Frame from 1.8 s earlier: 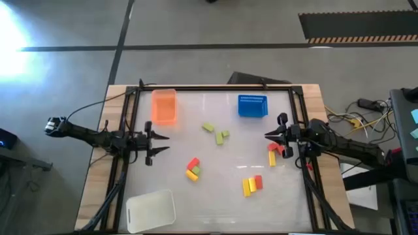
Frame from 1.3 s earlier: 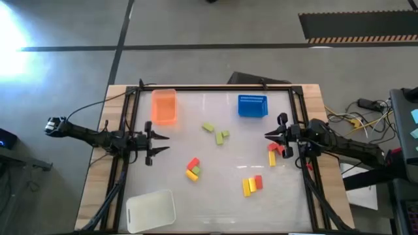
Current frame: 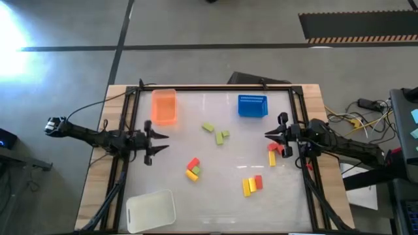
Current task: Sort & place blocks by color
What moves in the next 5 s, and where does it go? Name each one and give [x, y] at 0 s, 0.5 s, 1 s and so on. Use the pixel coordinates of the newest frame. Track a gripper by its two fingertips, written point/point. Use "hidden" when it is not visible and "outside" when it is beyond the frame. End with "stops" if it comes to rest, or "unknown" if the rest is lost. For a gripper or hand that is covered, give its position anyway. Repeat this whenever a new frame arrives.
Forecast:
robot's left gripper: [170, 139]/[170, 146] [164, 126]/[165, 133] [164, 120]/[166, 123] [174, 121]/[176, 123] [188, 142]/[188, 142] [195, 159]/[195, 159] [193, 156]/[196, 159] [193, 155]/[198, 159] [193, 156]/[199, 161] stops
robot's right gripper: [263, 136]/[263, 135] [264, 129]/[264, 128] [270, 120]/[270, 120] [283, 114]/[283, 113] [290, 109]/[290, 108] stops

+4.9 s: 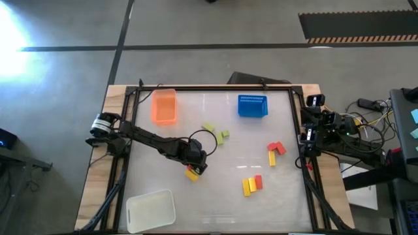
red block: [193, 164] [194, 161] [192, 172] [190, 195] hidden hidden [172, 123] [162, 104] [163, 105] [167, 103] hidden
robot's left gripper: [194, 159]/[197, 162] [196, 154]/[199, 157] [196, 164]/[197, 169] [162, 214]/[165, 219] [153, 215]/[155, 220] [177, 170]/[179, 175] [166, 107]/[169, 110] [162, 98]/[165, 100] [161, 100]/[166, 103] [163, 101]/[167, 104] [163, 96]/[168, 99]

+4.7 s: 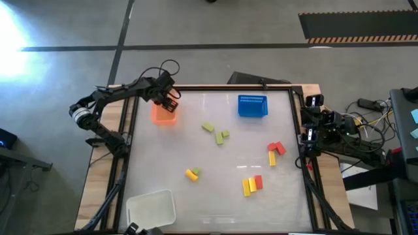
robot's left gripper: [163, 101]/[167, 104] [169, 96]/[173, 100] [185, 114]/[187, 120] [177, 115]/[179, 121] stops
robot's right gripper: [291, 109]/[291, 108] [288, 109]/[288, 108] [265, 110]/[265, 109] [246, 105]/[247, 104] [223, 101]/[224, 100] [220, 122]/[220, 121] [250, 138]/[250, 138] [263, 155]/[265, 154] [270, 162]/[277, 159] [268, 161]/[276, 158] [267, 160]/[270, 158]

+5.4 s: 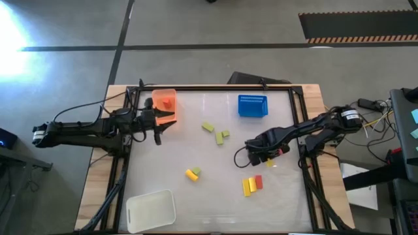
yellow block: [269, 160] [252, 146] hidden hidden hidden hidden hidden hidden [251, 107] hidden [251, 107]
robot's left gripper: [175, 114]/[176, 120] [175, 113]/[176, 120] [175, 113]/[176, 119] [175, 113]/[177, 119] [175, 113]/[176, 119] [175, 113]/[176, 119] [175, 113]/[176, 119] [175, 113]/[176, 119] [175, 113]/[176, 119] [179, 114]/[180, 120] [188, 126]/[188, 131]
robot's right gripper: [263, 160]/[266, 159] [247, 143]/[249, 142] [247, 124]/[247, 121] [250, 104]/[250, 101] [249, 105]/[249, 102] [249, 107]/[249, 105] [249, 108]/[249, 105] [250, 106]/[250, 101] [242, 102]/[243, 99] [222, 123]/[222, 121] [221, 127]/[221, 125]

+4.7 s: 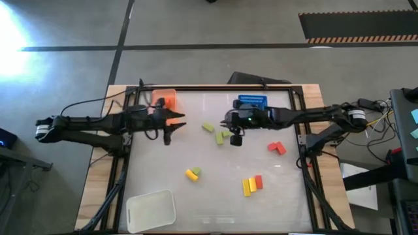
green block: [208, 127] [208, 127] [208, 127] hidden hidden hidden hidden hidden [195, 143] [175, 172] [158, 195]
robot's left gripper: [186, 117]/[187, 123] [187, 134]/[186, 139] [199, 131]/[197, 135] [209, 124]/[207, 130] [210, 123]/[208, 131] [210, 124]/[208, 132] [210, 126]/[209, 130] [210, 124]/[209, 128] [199, 141]/[199, 146] [177, 176]/[178, 181] [156, 196]/[158, 201]
robot's right gripper: [221, 125]/[221, 124] [223, 130]/[223, 129] [235, 133]/[235, 131] [243, 133]/[243, 131] stops

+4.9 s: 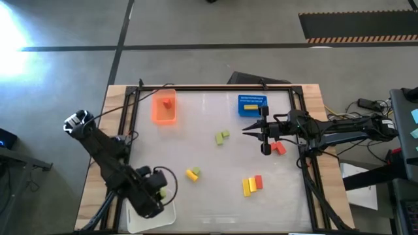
green block: [159, 195] [155, 199] [153, 202] hidden hidden [153, 204] stops
robot's left gripper: [160, 193]/[161, 198] [154, 200]/[156, 205] [154, 201]/[155, 206] [154, 201]/[156, 208] [155, 208]/[157, 216] [176, 165]/[176, 174] [173, 119]/[177, 126] [171, 113]/[175, 121] stops
robot's right gripper: [243, 132]/[243, 131] [243, 132]/[243, 131] [243, 132]/[243, 131] [243, 132]/[243, 131] [243, 129]/[243, 127] [239, 138]/[239, 137] [235, 151]/[236, 150] [262, 165]/[262, 165] [263, 178]/[265, 177] [261, 181]/[269, 177] [259, 178]/[266, 174]

